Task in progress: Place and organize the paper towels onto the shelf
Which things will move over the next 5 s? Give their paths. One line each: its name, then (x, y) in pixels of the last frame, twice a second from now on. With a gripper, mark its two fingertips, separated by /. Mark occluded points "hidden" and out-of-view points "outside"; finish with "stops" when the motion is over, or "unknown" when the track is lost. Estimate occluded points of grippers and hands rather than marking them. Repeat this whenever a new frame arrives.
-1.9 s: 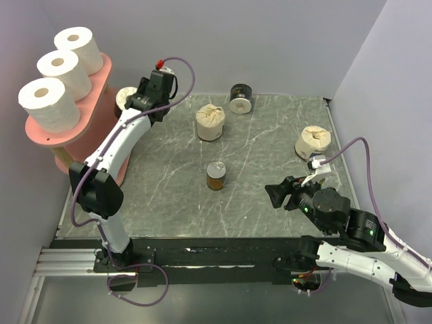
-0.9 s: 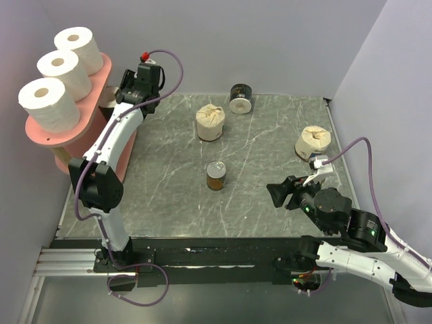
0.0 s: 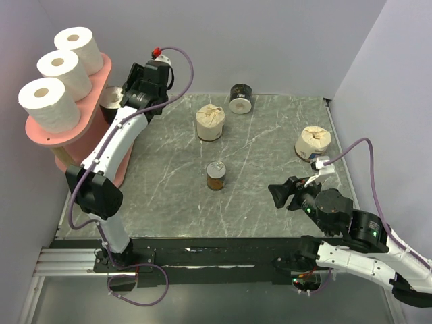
black-wrapped paper roll: (112, 105) (110, 105) (108, 105) (107, 105) (107, 105) (106, 105) (104, 101) stops
robot's left gripper: (124, 87)/(139, 93) (120, 99)/(132, 104) (109, 99)/(120, 104) (111, 96)/(123, 101) (123, 98)/(132, 102) (115, 113)/(121, 115) (108, 107)/(115, 109) (126, 99)/(137, 103) (162, 105)/(187, 112) (169, 137)/(191, 144) (171, 132)/(195, 140)
robot's right gripper: (269, 185)/(285, 182) (271, 186)/(287, 183) (271, 186)/(288, 183) (272, 185)/(289, 182) (272, 185)/(289, 182) (272, 185)/(289, 183) (272, 185)/(289, 182) (271, 184)/(289, 181) (275, 157)/(296, 157) (267, 125)/(285, 127) (239, 103)/(255, 99)

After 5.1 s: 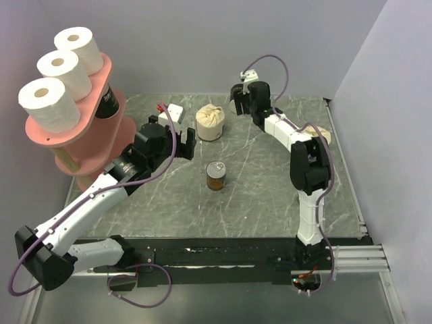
black-wrapped paper roll: (240, 99) (241, 99) (241, 98) (241, 96) (243, 100) (244, 124) (240, 162) (243, 172) stops
robot's left gripper: (172, 133)/(195, 141) (168, 132)/(192, 139) (167, 131)/(192, 139) (167, 131)/(192, 139) (167, 131)/(192, 139) (164, 130)/(189, 137) (163, 129)/(188, 136) (180, 131)/(203, 139) (216, 135)/(236, 143) (228, 155)/(246, 164) (231, 161)/(243, 167)
robot's right gripper: (239, 105)/(254, 100) (237, 106)/(249, 95) (240, 106)/(251, 95) (241, 95)/(248, 89) (243, 99)/(247, 95) (248, 114)/(252, 111) (245, 160)/(249, 159) (248, 168)/(259, 165) (259, 161)/(279, 155) (269, 162)/(291, 156) (269, 163)/(291, 158)

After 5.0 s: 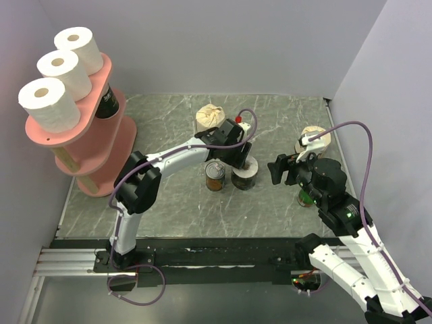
black-wrapped paper roll: (244, 173) (244, 161) (185, 137) (171, 166) (168, 169) (168, 169) (166, 170) hidden (112, 120) (108, 124) (101, 127)
robot's left gripper: (231, 161)/(243, 167) (236, 149)/(243, 153) (172, 131)/(180, 131) (150, 160)/(168, 158) (166, 155)/(186, 158) (171, 163)/(187, 166) (169, 165)/(178, 167) (150, 124)/(161, 126) (121, 119)/(132, 121) (116, 122)/(127, 124) (102, 119)/(118, 122)
robot's right gripper: (269, 163)/(291, 158) (269, 165)/(291, 159) (268, 166)/(289, 159) (266, 167)/(287, 161) (264, 168)/(285, 162) (265, 169)/(285, 163) (265, 170)/(286, 164) (264, 170)/(284, 163) (264, 168)/(284, 161) (265, 168)/(286, 161) (267, 168)/(288, 160)

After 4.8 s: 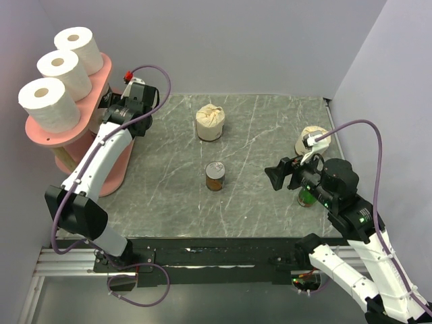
black-wrapped paper roll: (101, 127) (101, 127) (101, 127) (102, 127) (97, 126) (94, 126) (93, 126) (90, 126) stops
robot's left gripper: (107, 121)/(121, 123) (100, 117)/(116, 119) (109, 116)/(124, 118) (123, 123)/(137, 126) (106, 134)/(119, 135) (100, 133)/(114, 134) (107, 125)/(121, 125) (101, 129)/(115, 130) (109, 129)/(126, 130) (165, 108)/(186, 113) (206, 108)/(222, 118)
robot's right gripper: (267, 168)/(288, 160) (267, 168)/(288, 159) (268, 167)/(290, 159) (268, 167)/(290, 159) (268, 168)/(289, 160) (266, 169)/(288, 161) (264, 169)/(285, 161) (264, 168)/(285, 160) (262, 167)/(282, 159) (256, 164)/(277, 159) (260, 164)/(280, 158)

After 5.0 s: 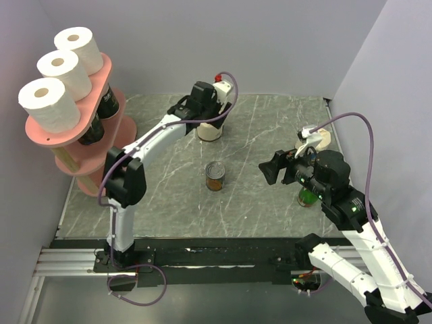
beige-wrapped paper roll: (210, 122) (210, 122) (210, 122) (193, 133) (164, 139) (144, 139) (140, 138) (140, 138) (141, 140) (143, 142) (159, 147)
robot's left gripper: (207, 108)/(222, 119) (210, 112)/(224, 122) (211, 118)/(221, 126) (199, 125)/(207, 131) (166, 132)/(175, 137) (142, 130)/(151, 134) (138, 126)/(148, 130) (136, 125)/(148, 131) (139, 130)/(152, 136) (144, 137)/(155, 141) (167, 145)/(175, 149)

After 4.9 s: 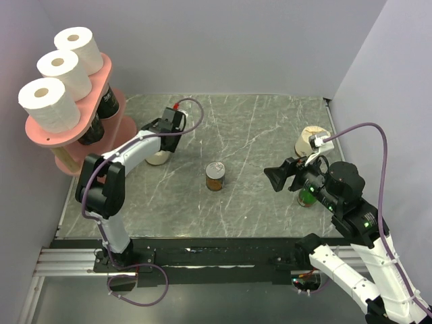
beige-wrapped paper roll: (157, 146) (173, 154) stops
robot's left gripper: (161, 143)/(170, 147) (172, 132)/(188, 137) (183, 132)/(194, 135) (177, 146)/(186, 148) (176, 135)/(190, 137) (167, 121)/(176, 121) (172, 141)/(176, 141) (179, 129)/(189, 130) (176, 147)/(183, 148) (173, 143)/(183, 145) (187, 145)/(198, 150)

